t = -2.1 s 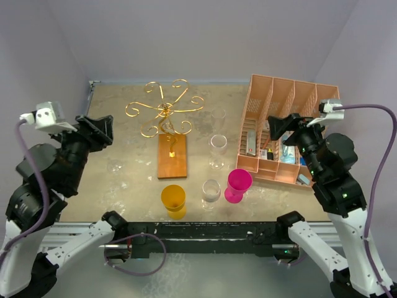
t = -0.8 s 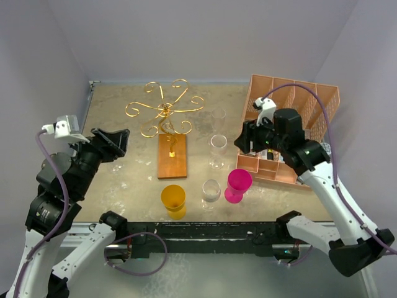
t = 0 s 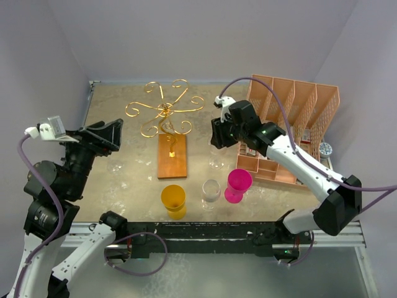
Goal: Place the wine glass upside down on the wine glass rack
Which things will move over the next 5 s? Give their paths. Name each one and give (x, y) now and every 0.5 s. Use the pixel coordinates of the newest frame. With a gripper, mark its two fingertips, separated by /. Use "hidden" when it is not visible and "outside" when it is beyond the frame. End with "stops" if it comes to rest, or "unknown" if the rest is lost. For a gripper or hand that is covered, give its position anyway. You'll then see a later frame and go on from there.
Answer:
clear wine glass: (218, 150) (218, 150) (218, 149) (223, 143) (239, 129) (244, 108) (243, 83) (237, 71) (227, 72) (218, 78) (213, 80)
robot's left gripper: (105, 120)/(121, 118) (107, 114)/(124, 113) (108, 112)/(124, 111) (118, 107)/(133, 108) (160, 100)/(170, 101) (167, 79)/(170, 81) (183, 79)/(183, 75) (205, 81)/(205, 75) (210, 73)/(209, 69) (208, 69)/(207, 68) (204, 66)/(204, 65)
robot's right gripper: (212, 142)/(220, 138) (211, 146)/(214, 144) (212, 143)/(212, 143) (218, 142)/(218, 142) (235, 126)/(235, 126) (250, 113)/(250, 113) (248, 89)/(248, 89) (249, 79)/(249, 79) (242, 82)/(242, 82) (233, 89)/(233, 89) (229, 90)/(229, 90)

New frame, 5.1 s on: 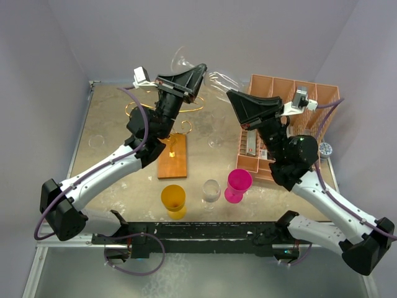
clear wine glass: (213, 79) (207, 76) (175, 70) (148, 66) hidden (116, 97) (127, 98) (138, 103) (148, 107) (150, 108) (151, 109)
robot's left gripper: (204, 66)/(204, 65) (206, 59)/(207, 59) (175, 57)/(177, 57) (124, 47)/(126, 47) (107, 65)/(108, 64) (117, 90)/(119, 90) (133, 90)/(134, 90) (149, 95)/(150, 96) (152, 100)/(153, 101) (153, 103)/(154, 103) (153, 105)/(154, 105)
robot's right gripper: (229, 91)/(229, 91) (230, 105)/(235, 99) (230, 113)/(239, 110) (230, 115)/(239, 112) (229, 116)/(238, 112) (231, 118)/(240, 114) (231, 118)/(240, 114) (229, 119)/(238, 114) (227, 119)/(236, 115) (223, 120)/(232, 116) (216, 120)/(226, 116)

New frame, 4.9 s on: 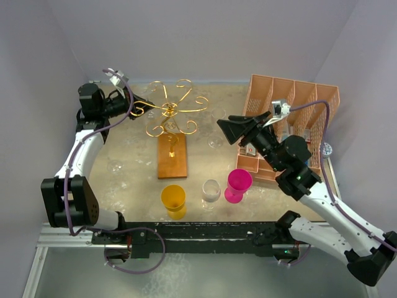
robot's left gripper: (154, 105)/(154, 105) (153, 105)/(153, 106) (155, 105)/(156, 105) (158, 102)/(158, 102) (161, 106)/(162, 107) (164, 105)/(164, 105) (163, 100)/(163, 100) (160, 97)/(161, 98) (157, 95)/(157, 96) (157, 97)/(158, 97) (153, 93)/(154, 94)
robot's right gripper: (219, 120)/(229, 116) (200, 120)/(212, 116) (195, 115)/(206, 113) (199, 103)/(207, 102) (197, 104)/(208, 103) (198, 107)/(212, 104) (193, 125)/(204, 118) (194, 130)/(204, 121) (194, 130)/(203, 123) (196, 132)/(206, 123) (197, 132)/(207, 124)

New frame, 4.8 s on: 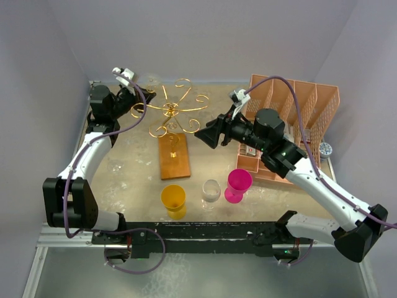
clear wine glass: (153, 101) (146, 104) (140, 103) (139, 105) stops
gold wine glass rack with wooden base: (172, 129) (168, 131) (165, 131) stops
robot's left gripper: (154, 92)/(155, 93) (149, 98)/(150, 98) (143, 97)/(144, 98) (143, 98)/(144, 99) (138, 98)/(142, 101) (128, 102)/(134, 104) (88, 101)/(97, 99) (87, 91)/(100, 86) (112, 96)/(125, 98) (118, 99)/(131, 104) (118, 99)/(132, 106)
robot's right gripper: (196, 132)/(206, 124) (198, 130)/(209, 123) (198, 130)/(209, 123) (198, 129)/(209, 122) (198, 128)/(208, 121) (202, 123)/(213, 117) (210, 115)/(223, 112) (222, 104)/(238, 102) (213, 111)/(225, 107) (213, 115)/(219, 112) (213, 114)/(213, 114)

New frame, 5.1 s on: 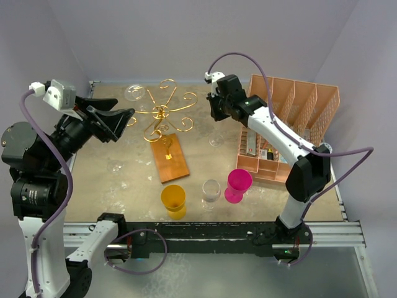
clear champagne flute: (218, 125) (222, 111) (233, 86) (253, 64) (248, 66) (242, 69) (235, 72) (224, 76) (212, 95) (212, 112) (213, 113)
robot's left gripper: (119, 99)/(133, 107) (137, 82)/(146, 90) (194, 70)/(197, 72) (223, 62)/(228, 58) (221, 57)/(225, 50) (210, 49)/(210, 45) (214, 42)/(214, 41) (204, 44)/(204, 43) (210, 60)/(211, 60) (223, 85)/(224, 86) (226, 88)/(226, 89)
robot's right gripper: (213, 114)/(213, 114) (224, 100)/(224, 100) (244, 86)/(244, 86) (272, 73)/(272, 73) (268, 81)/(268, 81) (259, 87)/(259, 87) (255, 89)/(255, 89) (253, 108)/(264, 101) (240, 107)/(254, 97) (216, 110)/(225, 101) (210, 103)/(214, 98)

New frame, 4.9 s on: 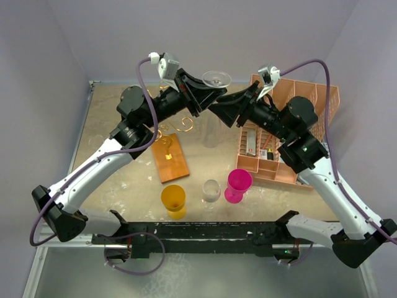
clear champagne flute: (213, 113) (212, 114) (214, 114) (221, 110) (220, 107) (205, 104) (195, 104) (188, 106) (183, 108) stops
robot's left gripper: (225, 88)/(226, 88) (226, 90)/(226, 90) (224, 91)/(226, 93) (180, 87)/(188, 94) (115, 99)/(132, 100) (117, 103)/(134, 103) (126, 104)/(143, 104) (126, 102)/(142, 102) (125, 103)/(141, 103) (127, 103)/(143, 103) (132, 103)/(148, 103)
robot's right gripper: (211, 104)/(217, 98) (209, 102)/(210, 100) (209, 102)/(209, 102) (219, 97)/(219, 97) (216, 96)/(216, 96) (201, 91)/(201, 91) (192, 97)/(192, 97) (184, 100)/(184, 100) (181, 104)/(181, 104) (182, 108)/(182, 108) (183, 109)/(183, 109)

